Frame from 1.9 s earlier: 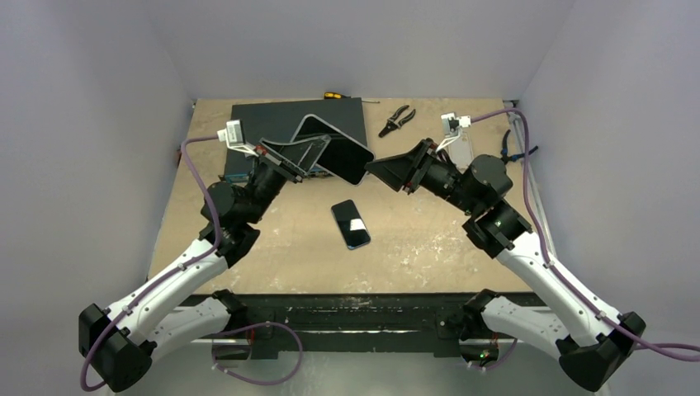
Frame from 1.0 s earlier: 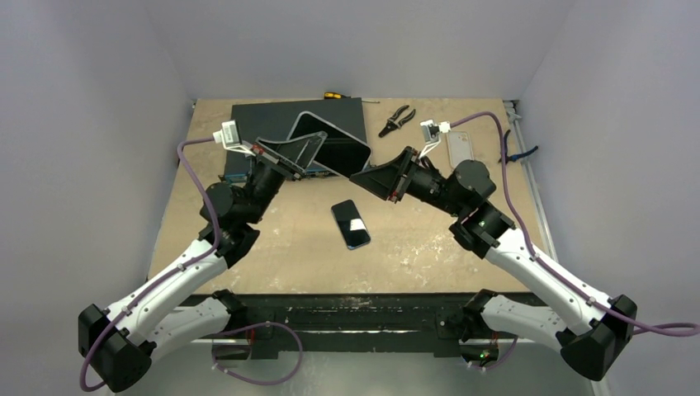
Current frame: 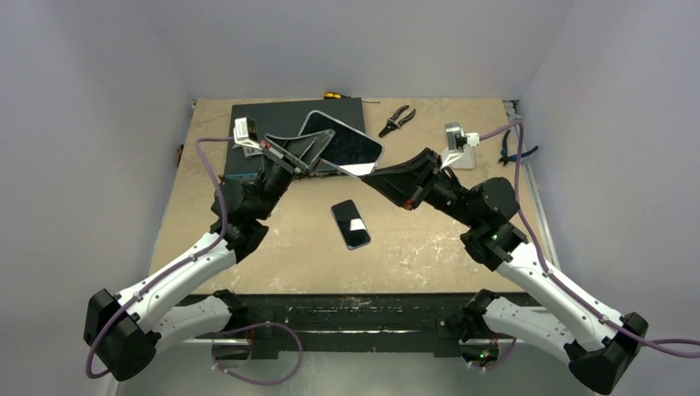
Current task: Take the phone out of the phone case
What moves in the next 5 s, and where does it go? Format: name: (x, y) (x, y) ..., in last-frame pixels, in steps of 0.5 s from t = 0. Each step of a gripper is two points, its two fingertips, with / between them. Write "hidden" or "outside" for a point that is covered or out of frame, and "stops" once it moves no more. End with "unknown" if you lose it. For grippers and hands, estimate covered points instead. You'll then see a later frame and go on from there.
black phone in light case: (340, 143) (343, 141) (343, 136) (342, 135) (340, 141) (335, 142) (344, 163) (336, 166) (327, 165) stops
robot's left gripper: (334, 131)/(334, 131) (344, 130)/(343, 130) (346, 125)/(345, 125) (349, 124)/(347, 123) (344, 130)/(342, 129) (330, 127)/(329, 127) (341, 153)/(341, 153) (320, 151)/(320, 151) stops
robot's right gripper: (365, 175)/(365, 173) (366, 173)/(366, 169) (364, 169)/(364, 165) (364, 171)/(363, 166) (369, 178)/(367, 172) (379, 155)/(372, 139) (376, 135)/(370, 126) (389, 139)/(387, 130) (359, 144)/(361, 142) (357, 147)/(355, 146) (357, 147)/(355, 146)

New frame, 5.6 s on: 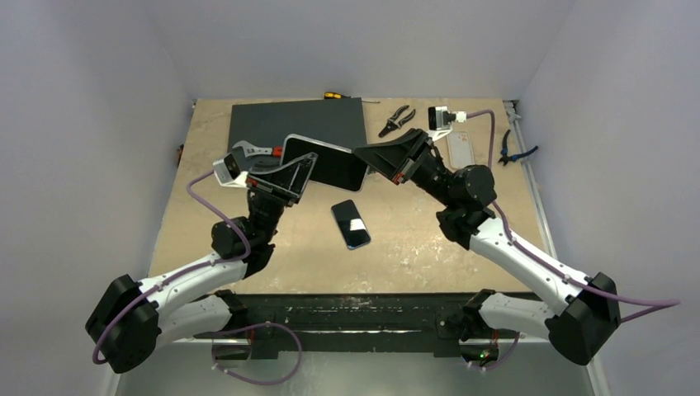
black phone in light case: (325, 163) (325, 155) (333, 141) (342, 129) (353, 159) (345, 156) (334, 144) stops
robot's left gripper: (314, 149)/(314, 150) (319, 147)/(319, 148) (329, 130)/(328, 130) (343, 121)/(342, 121) (359, 144)/(357, 143) (327, 130)/(327, 131) stops
robot's right gripper: (354, 149)/(353, 148) (355, 142)/(352, 142) (357, 118)/(353, 118) (364, 101)/(361, 101) (373, 126)/(365, 123) (403, 158)/(413, 141) (371, 171)/(381, 167) (367, 163)/(374, 163) (368, 162)/(372, 162) stops

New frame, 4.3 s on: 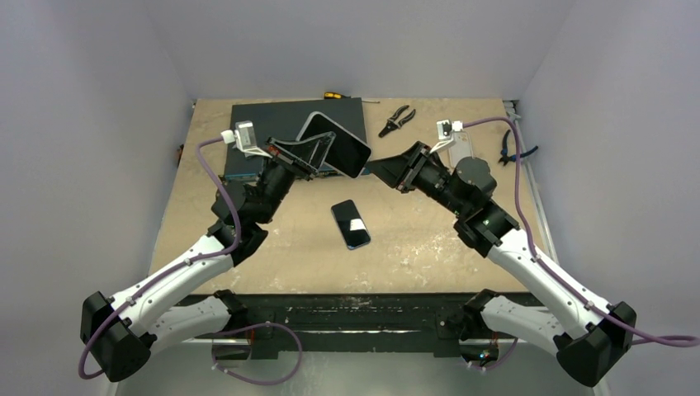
black phone in light case: (332, 144) (331, 145) (329, 146) (328, 146) (326, 146) (325, 147) (322, 148) (321, 149) (322, 149) (317, 140) (321, 139)
robot's left gripper: (330, 131)/(332, 131) (330, 131)/(331, 132) (328, 134)/(330, 134) (326, 133)/(328, 133) (325, 133)/(327, 134) (325, 135)/(327, 135) (324, 137)/(326, 137) (321, 136)/(323, 136) (322, 137)/(324, 137) (316, 129)/(317, 129) (322, 130)/(324, 129)
robot's right gripper: (368, 162)/(372, 163) (366, 162)/(370, 163) (362, 164)/(365, 165) (358, 163)/(362, 165) (356, 163)/(360, 166) (354, 165)/(358, 168) (350, 167)/(354, 170) (343, 168)/(347, 171) (343, 168)/(346, 171) (346, 155)/(347, 157) (346, 155)/(349, 157)

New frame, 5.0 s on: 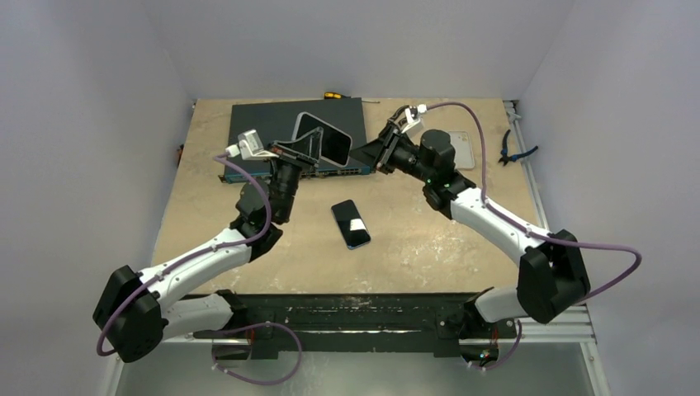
black phone in light case: (322, 139) (330, 143) (339, 146) (339, 156) (329, 149) (331, 151) (343, 161) (346, 164) (346, 164) (342, 161) (317, 146)
robot's left gripper: (323, 130)/(324, 130) (315, 121)/(316, 120) (352, 133)/(352, 132) (351, 145)/(351, 144) (342, 136)/(342, 136) (342, 135)/(342, 135) (329, 132)/(333, 132) (352, 148)/(352, 150) (353, 150)/(353, 151) (353, 151)/(353, 151) (317, 129)/(317, 130)
robot's right gripper: (346, 155)/(349, 157) (345, 143)/(346, 144) (331, 181)/(331, 181) (352, 176)/(354, 173) (352, 170)/(353, 168) (345, 168)/(345, 168) (359, 176)/(359, 176) (362, 179)/(362, 179) (363, 178)/(362, 178) (363, 178)/(363, 177) (377, 163)/(386, 155)

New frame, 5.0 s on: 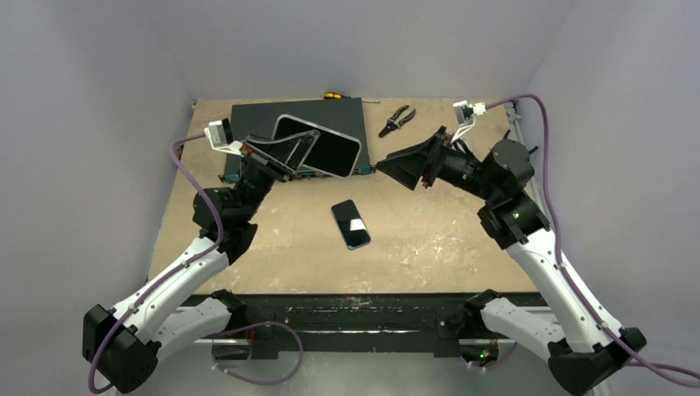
robot's right gripper: (378, 162)/(387, 155) (363, 148)/(377, 147) (362, 143)/(376, 143) (357, 146)/(370, 146) (356, 146)/(366, 147) (355, 147)/(363, 148) (354, 148)/(360, 149) (350, 149)/(357, 150) (348, 151)/(354, 152) (347, 153)/(352, 154) (345, 156)/(350, 157)

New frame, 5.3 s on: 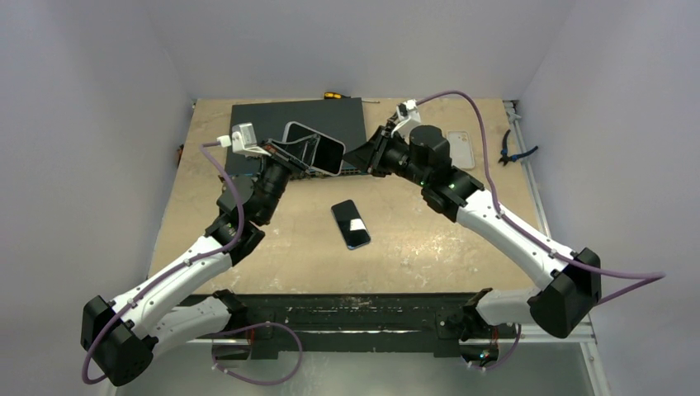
black phone in light case: (313, 148) (312, 148) (312, 146) (312, 145) (312, 145) (309, 142) (308, 142) (305, 139) (304, 138) (301, 133) (313, 138)
robot's left gripper: (315, 133)/(316, 133) (314, 134)/(316, 133) (314, 133)/(316, 133) (313, 132)/(314, 131) (314, 131)/(316, 131) (311, 130)/(312, 129) (310, 129)/(311, 128) (306, 126)/(307, 125) (308, 125)/(309, 124) (301, 118)/(302, 117) (313, 117)/(313, 116)
robot's right gripper: (344, 158)/(348, 159) (343, 161)/(348, 161) (342, 161)/(347, 162) (341, 158)/(347, 159) (340, 158)/(346, 159) (336, 155)/(341, 156) (336, 155)/(341, 155) (332, 152)/(337, 153) (332, 150)/(337, 151) (329, 140)/(332, 141) (322, 162)/(324, 161)

